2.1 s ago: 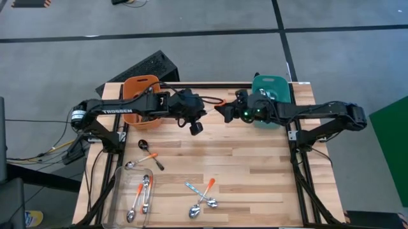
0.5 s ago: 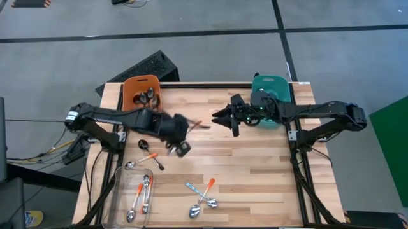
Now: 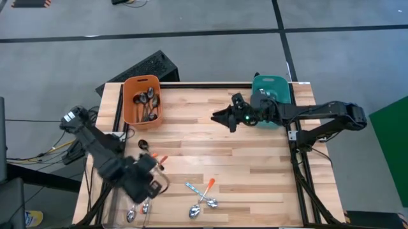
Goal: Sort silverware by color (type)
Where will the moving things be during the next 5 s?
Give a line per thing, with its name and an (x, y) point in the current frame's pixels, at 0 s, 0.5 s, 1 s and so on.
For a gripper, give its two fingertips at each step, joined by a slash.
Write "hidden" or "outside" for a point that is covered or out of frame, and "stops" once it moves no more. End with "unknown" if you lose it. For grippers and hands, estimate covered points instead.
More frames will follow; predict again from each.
orange-handled spoon: (152, 170) (136, 182) (133, 189) (135, 198) (133, 201) (130, 201) stops
blue-handled spoon: (202, 195) (202, 195) (202, 195) (202, 195) (203, 193) (206, 188) (205, 184) (204, 179) (210, 164) (226, 144) (250, 124)
robot's left gripper: (153, 177)/(153, 177) (138, 184)/(138, 184) (135, 185)/(137, 186) (144, 190)/(148, 195) (152, 189)/(154, 195) (158, 185)/(160, 193) (162, 177)/(164, 185) (161, 177)/(163, 186) (157, 180)/(159, 189) (157, 179)/(159, 187) (162, 169)/(165, 177)
robot's right gripper: (211, 118)/(213, 114) (209, 141)/(212, 137) (202, 169)/(206, 164) (198, 195)/(202, 187) (199, 197)/(203, 191) (204, 188)/(206, 186) (207, 186)/(208, 186) (204, 186)/(204, 186) (205, 162)/(205, 161) (222, 148)/(222, 148) (234, 134)/(234, 133)

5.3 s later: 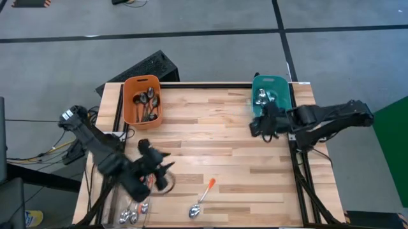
black spoon: (150, 154) (150, 154) (150, 154) (150, 154) (150, 154) (150, 154) (152, 154) (175, 146) (203, 132) (207, 136) (193, 115)
robot's left gripper: (170, 154)/(174, 161) (183, 120)/(187, 125) (181, 116)/(186, 119) (173, 130)/(179, 130) (152, 149)/(159, 149) (143, 152)/(150, 151) (150, 150)/(152, 150) (174, 142)/(174, 141) (206, 129)/(206, 129) (211, 133)/(211, 133) (197, 113)/(197, 113)
robot's right gripper: (253, 119)/(253, 119) (273, 99)/(273, 99) (272, 100)/(276, 98) (256, 100)/(264, 98) (246, 98)/(252, 96) (245, 98)/(251, 96) (244, 106)/(251, 102) (240, 115)/(246, 111) (238, 117)/(244, 113) (219, 117)/(220, 111) (214, 120)/(215, 114)

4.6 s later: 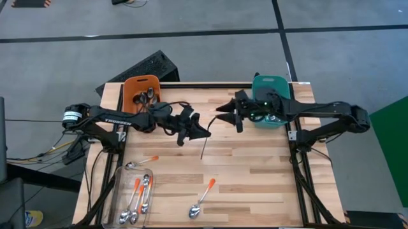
black spoon: (207, 137) (185, 114) (147, 107) (147, 107) stops
robot's left gripper: (210, 134)/(210, 134) (186, 107)/(186, 107) (144, 100)/(144, 100) (142, 100)/(146, 100) (150, 102)/(154, 103) (172, 117)/(176, 118) (172, 131)/(176, 134) (171, 146)/(174, 149) (177, 149)/(179, 153) (173, 159)/(174, 162) (169, 173)/(170, 177)
robot's right gripper: (216, 117)/(217, 110) (215, 121)/(217, 115) (218, 116)/(220, 111) (218, 118)/(221, 113) (218, 118)/(221, 113) (216, 117)/(218, 112) (213, 121)/(216, 116) (215, 143)/(216, 135) (204, 167)/(203, 158) (198, 180)/(196, 170) (201, 189)/(198, 180)

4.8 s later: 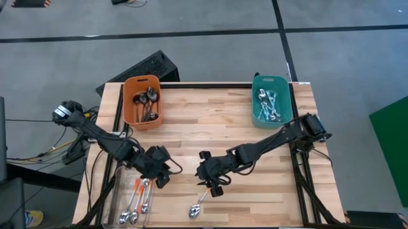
orange-handled spoon: (202, 198) (202, 198) (202, 198) (202, 198) (202, 193) (198, 176) (185, 156) (171, 137) (171, 133) stops
robot's left gripper: (171, 168)/(173, 172) (167, 178)/(168, 182) (168, 179)/(170, 183) (169, 178)/(171, 182) (171, 174)/(173, 177) (172, 165)/(174, 169) (165, 155)/(166, 158) (167, 151)/(168, 155) (170, 136)/(171, 141) (171, 126)/(172, 132) (174, 127)/(174, 128)
robot's right gripper: (198, 185)/(196, 176) (203, 194)/(200, 186) (207, 200)/(203, 192) (206, 201)/(202, 195) (206, 193)/(206, 192) (200, 178)/(200, 178) (188, 150)/(188, 150) (175, 138)/(175, 138) (175, 131)/(175, 131) stops

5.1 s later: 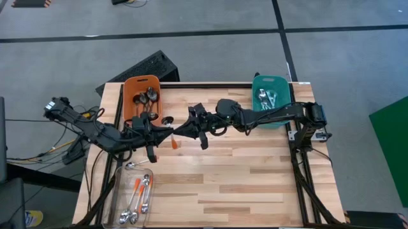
orange-handled spoon: (171, 132) (142, 181) (134, 194) (127, 207) (130, 202) (133, 197) (135, 194) stops
robot's left gripper: (174, 129)/(174, 129) (149, 177)/(149, 177) (138, 209)/(138, 209) (132, 206)/(132, 206) (128, 200)/(129, 200) (127, 187)/(131, 191) (143, 166)/(147, 169) (152, 151)/(155, 156) (149, 155)/(150, 161) (148, 158)/(150, 163) (159, 150)/(161, 156)
robot's right gripper: (174, 132)/(173, 131) (180, 141)/(180, 138) (180, 139)/(181, 136) (180, 143)/(181, 139) (183, 151)/(184, 147) (183, 148)/(183, 144) (182, 136)/(183, 132) (183, 125)/(184, 121) (188, 121)/(189, 117) stops

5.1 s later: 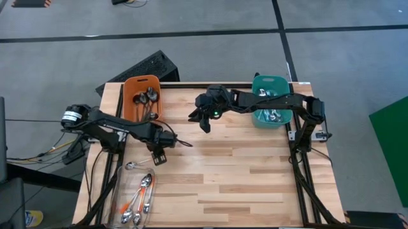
orange-handled spoon: (142, 162) (140, 165) (140, 166) (141, 164) (144, 160) (148, 156) (153, 152) (170, 144) (172, 145) (152, 165) (144, 186)
robot's left gripper: (158, 148)/(160, 154) (147, 155)/(148, 160) (149, 157)/(150, 163) (150, 154)/(151, 159) (161, 143)/(162, 149) (157, 148)/(158, 154) (152, 150)/(153, 153) (170, 147)/(170, 147) (186, 138)/(186, 138) (146, 173)/(146, 173) (136, 190)/(138, 191)
robot's right gripper: (189, 121)/(189, 117) (189, 124)/(189, 120) (189, 124)/(189, 120) (189, 128)/(189, 124) (189, 129)/(190, 125) (189, 129)/(190, 126) (190, 133)/(191, 129) (201, 113)/(202, 110) (201, 130)/(203, 127) (200, 139)/(203, 135) (200, 140)/(202, 136)

